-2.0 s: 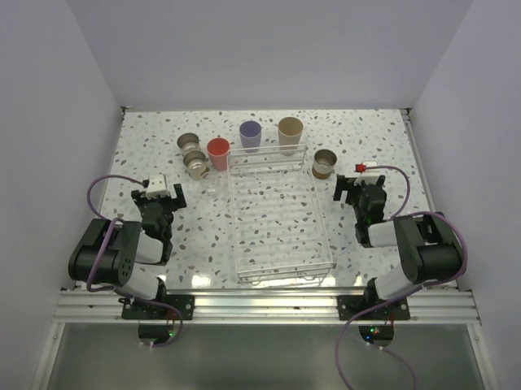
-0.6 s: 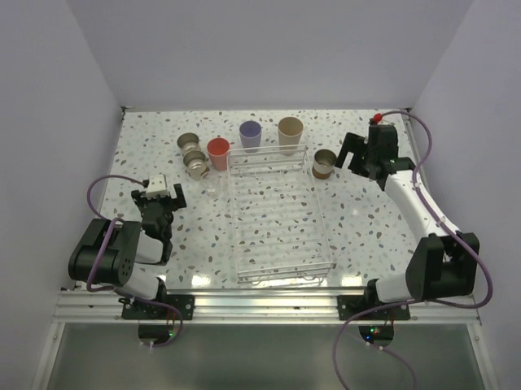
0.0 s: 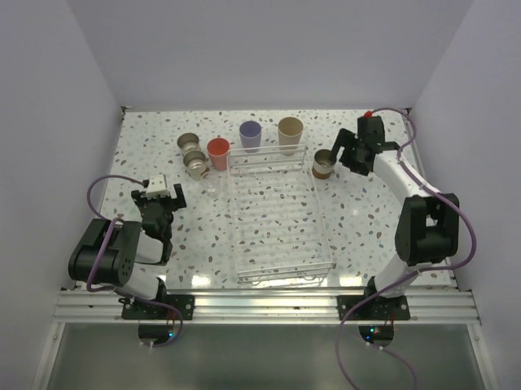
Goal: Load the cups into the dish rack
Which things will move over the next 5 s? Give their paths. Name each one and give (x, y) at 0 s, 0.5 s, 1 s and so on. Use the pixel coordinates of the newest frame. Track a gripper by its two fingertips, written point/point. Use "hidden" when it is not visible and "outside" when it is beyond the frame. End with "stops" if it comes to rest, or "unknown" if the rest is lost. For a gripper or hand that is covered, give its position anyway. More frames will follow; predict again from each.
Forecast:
cream steel cup with brown band: (324, 163) (324, 163) (325, 158) (331, 143) (307, 157) (308, 177) (303, 182) (291, 172) (268, 146) (256, 131) (247, 131)
robot's left gripper: (148, 189)/(176, 185) (148, 189)/(176, 185) (148, 189)/(176, 185) (148, 189)/(176, 185) (148, 189)/(176, 185) (148, 189)/(176, 185) (137, 172)/(167, 165) (123, 175)/(150, 160) (202, 160)/(218, 152) (238, 131)/(241, 130) (245, 130)/(245, 130)
robot's right gripper: (329, 160)/(351, 169) (331, 161)/(344, 167) (336, 162)/(337, 162) (342, 145)/(343, 146) (318, 157)/(319, 157) (319, 177)/(321, 177) (318, 181)/(320, 181) (300, 167)/(301, 167) (273, 145)/(274, 146) (259, 134)/(260, 135) (249, 134)/(250, 136)

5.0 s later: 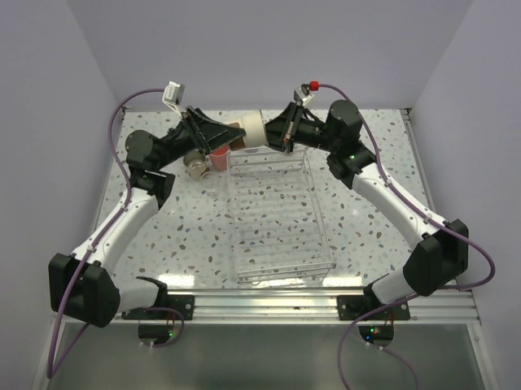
cream steel cup with brown band: (247, 131) (252, 128) (251, 124) (254, 151) (252, 167) (250, 171) (250, 173) (249, 170) stops
robot's left gripper: (245, 129)/(245, 130) (246, 123)/(251, 123) (240, 120)/(256, 120) (252, 156)/(271, 163) (242, 162)/(261, 170) (241, 166)/(260, 174) (237, 165)/(262, 175) (186, 139)/(219, 138) (174, 184)/(200, 177) (187, 188)/(207, 183) (200, 188)/(201, 188)
robot's right gripper: (249, 134)/(249, 135) (250, 135)/(263, 151) (299, 165)/(327, 177) (321, 175)/(351, 184) (319, 183)/(350, 190) (315, 185)/(346, 191) (313, 186)/(343, 192) (310, 180)/(341, 184) (316, 180)/(345, 185) (319, 192)/(347, 197) (322, 198)/(350, 204)

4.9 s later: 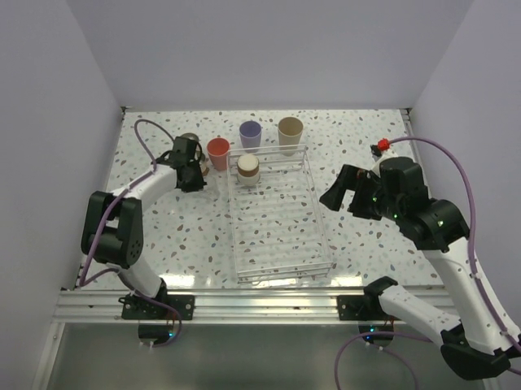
small clear glass: (210, 189) (206, 180) (217, 148) (227, 145) (228, 147) (229, 151) (226, 151) (229, 154) (268, 136) (282, 154) (283, 165)
robot's left gripper: (200, 189)/(201, 188) (198, 179)/(199, 179) (207, 147)/(208, 147) (219, 142)/(219, 142) (222, 145)/(222, 145) (224, 147)/(224, 147) (224, 148)/(225, 148) (216, 153)/(226, 148) (191, 164)/(211, 155) (170, 174)/(195, 166) (160, 182)/(187, 175)
robot's right gripper: (322, 198)/(350, 204) (302, 188)/(327, 194) (263, 148)/(276, 160) (251, 126)/(258, 141) (243, 132)/(252, 145) (232, 138)/(238, 147) (232, 139)/(237, 147) (234, 143)/(241, 148) (272, 126)/(281, 132) (279, 148)/(294, 147) (277, 161)/(292, 159)

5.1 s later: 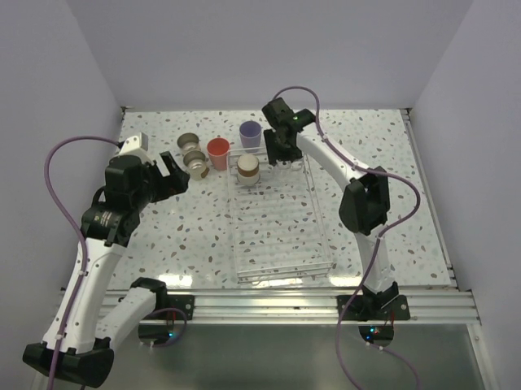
cream steel cup with brown band: (196, 164) (196, 164) (196, 164) (196, 164) (197, 164) (198, 164) (197, 159) (200, 148) (221, 153) (224, 154) (224, 158)
robot's left gripper: (160, 183)/(187, 175) (161, 184)/(188, 177) (164, 185)/(191, 178) (166, 171)/(193, 163) (168, 168)/(194, 161) (183, 165)/(191, 163) (187, 164)/(187, 164) (186, 140)/(186, 140) (207, 151)/(208, 151) (206, 148)/(206, 148) (208, 154)/(208, 154)
robot's right gripper: (276, 164)/(290, 161) (274, 165)/(288, 162) (266, 161)/(293, 157) (288, 175)/(317, 174) (307, 201)/(337, 199) (311, 205)/(342, 203) (310, 205)/(341, 204) (301, 190)/(330, 190) (251, 149)/(266, 156) (242, 134)/(250, 147) (236, 137)/(243, 150)

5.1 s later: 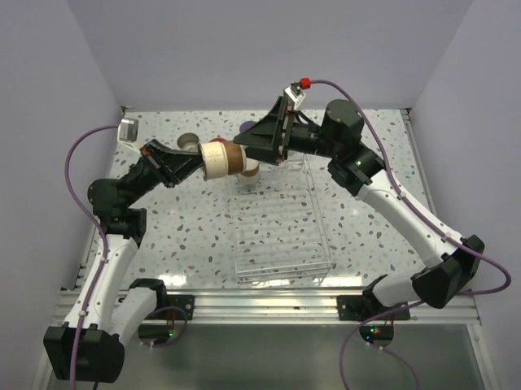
cream steel cup with brown band: (224, 158) (219, 159) (213, 158) (212, 159) (213, 160) (239, 154) (277, 170) (296, 192) stops
robot's left gripper: (207, 154)/(207, 154) (206, 155)/(206, 155) (205, 154)/(205, 154) (206, 154)/(207, 155) (203, 156)/(210, 155) (188, 156)/(203, 149) (172, 169)/(193, 157) (171, 176)/(193, 165) (170, 180)/(193, 169) (171, 180)/(194, 168) (172, 165)/(196, 153)
robot's right gripper: (235, 139)/(242, 152) (229, 141)/(234, 155) (228, 144)/(230, 154) (225, 147)/(228, 157) (226, 151)/(230, 159) (256, 139)/(260, 147) (283, 158)/(298, 162) (293, 178)/(312, 178) (292, 183)/(311, 182) (288, 181)/(311, 179) (286, 171)/(315, 169)

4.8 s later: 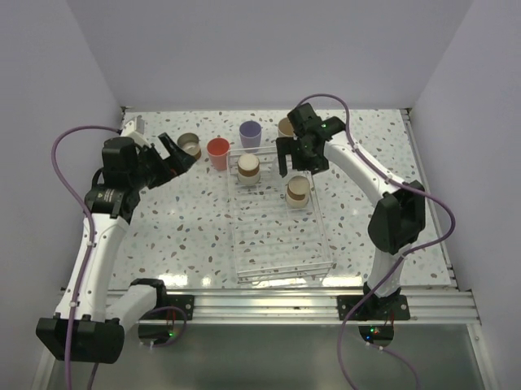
coral red plastic cup: (218, 154) (218, 154) (219, 153) (221, 152) (207, 147) (211, 129) (219, 143) (219, 144) (217, 144) (215, 151) (241, 145)
robot's left gripper: (170, 171)/(194, 159) (179, 158)/(201, 147) (191, 153)/(213, 145) (212, 151)/(212, 151) (194, 146)/(194, 146) (197, 129)/(197, 129) (202, 137)/(202, 137) (203, 140)/(203, 140) (202, 139)/(202, 139) (197, 144)/(208, 143) (176, 151)/(196, 147)
robot's right gripper: (284, 175)/(312, 173) (304, 166)/(336, 165) (328, 190)/(362, 191) (325, 196)/(358, 196) (308, 175)/(340, 175) (271, 150)/(296, 153) (247, 132)/(256, 147) (229, 130)/(234, 146) (227, 130)/(228, 143) (224, 139)/(225, 150) (248, 133)/(254, 142)

